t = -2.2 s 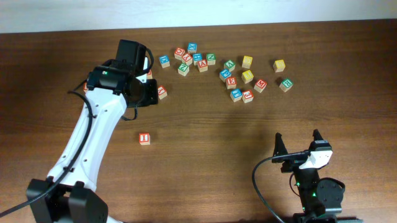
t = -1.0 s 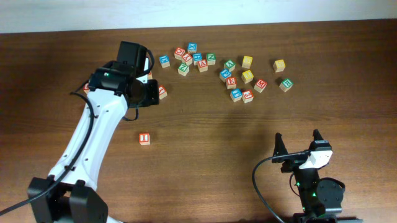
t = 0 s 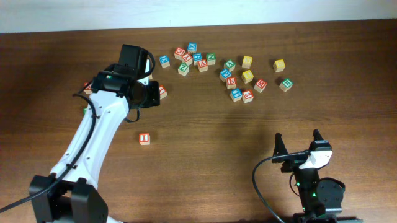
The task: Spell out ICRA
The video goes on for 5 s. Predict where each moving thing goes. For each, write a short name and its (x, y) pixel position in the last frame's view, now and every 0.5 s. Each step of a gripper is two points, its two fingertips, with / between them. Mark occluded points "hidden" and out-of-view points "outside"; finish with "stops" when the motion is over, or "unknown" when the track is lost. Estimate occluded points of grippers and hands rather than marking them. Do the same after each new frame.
robot's left gripper: (149, 98)/(149, 98) (149, 79)/(149, 79) (120, 18)/(120, 18) (112, 31)/(114, 30) (119, 49)/(134, 54) (123, 59)/(137, 65) (125, 66)/(138, 71) (126, 67)/(137, 71) (128, 67)/(138, 71) (130, 66)/(136, 68) (127, 59)/(132, 61)

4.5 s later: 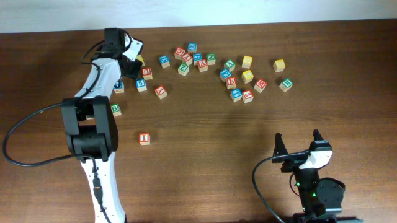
yellow letter C block: hidden hidden (143, 86) (160, 108) (180, 133) hidden hidden hidden hidden hidden hidden
robot's left gripper: (130, 66)/(136, 68) (127, 59)/(132, 61) (128, 58)/(133, 57) (165, 111)/(170, 111) (176, 133)/(181, 134) (179, 132)/(183, 133) (172, 136)/(176, 136) (165, 133)/(181, 134) (172, 125)/(179, 125) (166, 133)/(177, 134) (167, 138)/(178, 139)

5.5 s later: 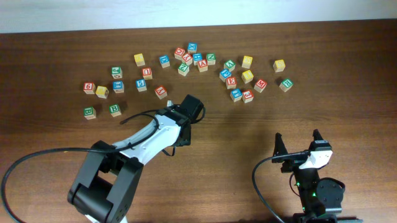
robot's left gripper: (168, 138)/(173, 138) (158, 134)/(165, 133) (154, 124)/(169, 123) (166, 120)/(169, 120) (164, 125)/(169, 125) (169, 111)/(172, 111) (179, 129)/(179, 129) (170, 135)/(170, 135) (170, 133)/(171, 133) stops

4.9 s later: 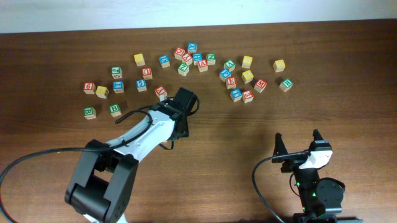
robot's left gripper: (170, 131)/(170, 131) (166, 133)/(166, 133) (167, 134)/(167, 134) (165, 133)/(169, 133) (164, 128)/(184, 127) (160, 128)/(188, 127) stops

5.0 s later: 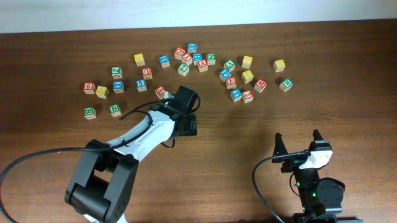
robot's left gripper: (160, 128)/(188, 127) (163, 124)/(190, 122) (174, 125)/(174, 125) (165, 125)/(165, 125) (162, 133)/(162, 133) (161, 136)/(161, 136) (161, 136)/(162, 136) (160, 138)/(160, 138) (160, 138)/(160, 138) (163, 132)/(163, 132) (149, 100)/(149, 100)

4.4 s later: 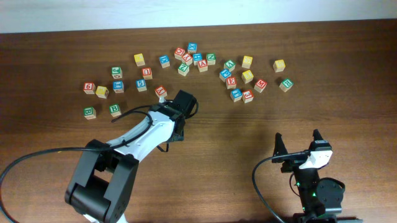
robot's left gripper: (162, 134)/(163, 134) (158, 104)/(158, 104) (99, 119)/(117, 107) (90, 124)/(114, 106) stops

